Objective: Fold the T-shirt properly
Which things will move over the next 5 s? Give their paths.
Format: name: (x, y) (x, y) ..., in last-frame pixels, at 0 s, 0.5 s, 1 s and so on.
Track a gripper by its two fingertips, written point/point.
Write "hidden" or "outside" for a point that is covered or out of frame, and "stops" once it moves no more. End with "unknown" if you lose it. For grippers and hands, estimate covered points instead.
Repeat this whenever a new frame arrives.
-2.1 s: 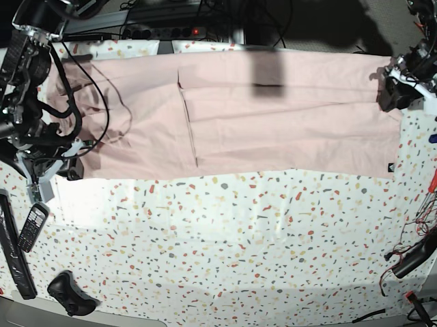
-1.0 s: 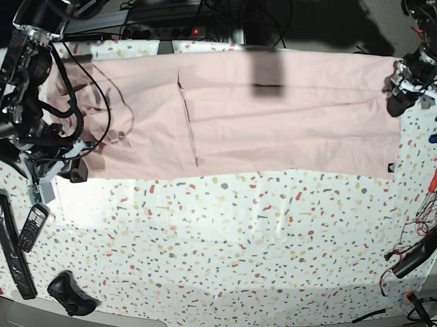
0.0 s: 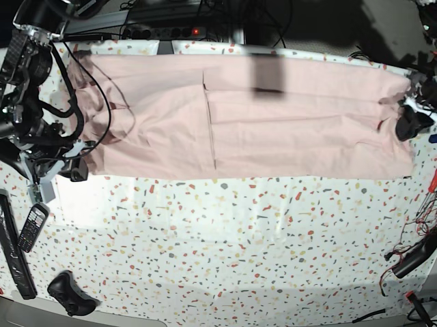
pink T-shirt with black lettering: (236, 117) (206, 117) (196, 117) stops
robot's left gripper: (404, 146)/(403, 146) (300, 142)/(298, 141) (242, 147)/(239, 145) (220, 146)/(218, 144) (208, 157)/(192, 141) (241, 124)/(224, 110) (209, 90)/(195, 77) (200, 133)/(185, 118) (311, 178)/(294, 170) (318, 179)/(301, 170) (318, 179)/(301, 171)
robot's right gripper: (83, 187)/(83, 187) (83, 187)/(83, 187) (83, 187)/(83, 187) (83, 187)/(83, 187) (83, 187)/(83, 187) (85, 182)/(78, 185) (85, 183)/(78, 185) (75, 167)/(59, 171) (63, 131)/(52, 131) (90, 128)/(79, 127) (110, 128)/(100, 128)

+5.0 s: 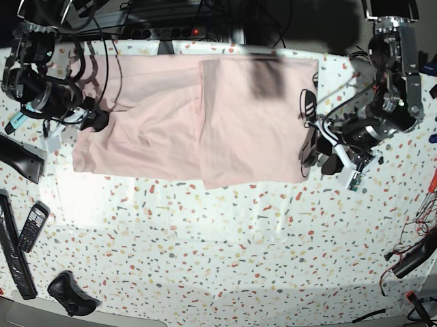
pink T-shirt with black lettering: (196, 118) (190, 119) (177, 124) (215, 125) (224, 125) stops
robot's left gripper: (318, 179)/(301, 171) (318, 179)/(301, 170) (319, 158)/(302, 150) (319, 152)/(302, 143) stops
robot's right gripper: (110, 128)/(100, 128) (106, 135)/(105, 135) (83, 155)/(82, 155) (203, 166)/(202, 166) (317, 132)/(304, 148) (252, 160)/(236, 174) (209, 135)/(194, 149) (208, 147)/(208, 147) (198, 124)/(179, 143) (193, 140)/(176, 157) (209, 127)/(193, 145)

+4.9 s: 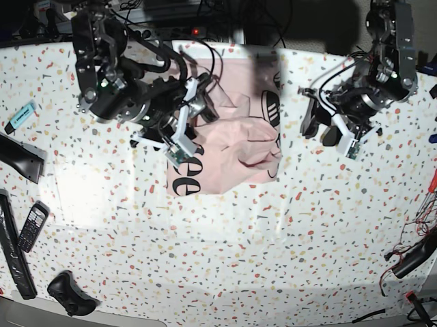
pink T-shirt with black lettering: (224, 125) (225, 125) (227, 125) (229, 124) (229, 123) (229, 123) (232, 124) (236, 129) (240, 135) (244, 141) (256, 138)
robot's left gripper: (319, 152)/(302, 143) (319, 152)/(302, 143) (319, 152)/(302, 143) (319, 151)/(302, 143) (338, 166)/(321, 158) (292, 133)/(285, 127) (257, 96)/(255, 93) (263, 86)/(262, 84) (274, 81)/(273, 80) (289, 143)/(288, 143) (329, 174)/(328, 173)
robot's right gripper: (213, 127)/(197, 145) (200, 138)/(199, 139) (278, 129)/(277, 130) (322, 96)/(313, 113) (278, 153)/(268, 164) (235, 178)/(235, 178) (271, 211)/(271, 212) (251, 217)/(251, 217) (193, 174)/(193, 174) (207, 157)/(207, 158) (243, 130)/(242, 130)

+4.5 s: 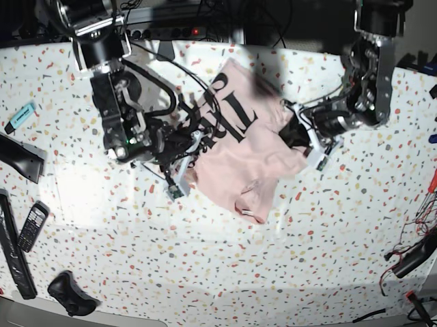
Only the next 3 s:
pink T-shirt with black lettering: (244, 141) (256, 138) (269, 135) (266, 136) stops
robot's left gripper: (289, 143)/(288, 143) (329, 174)/(328, 173) (327, 160)/(326, 159) (314, 141)/(313, 140) (312, 146)/(310, 145) (358, 90)/(358, 90) (357, 14)/(356, 13)
robot's right gripper: (207, 157)/(207, 158) (243, 130)/(242, 130) (193, 163)/(193, 163) (211, 120)/(210, 121) (228, 102)/(228, 102) (173, 71)/(172, 71) outside

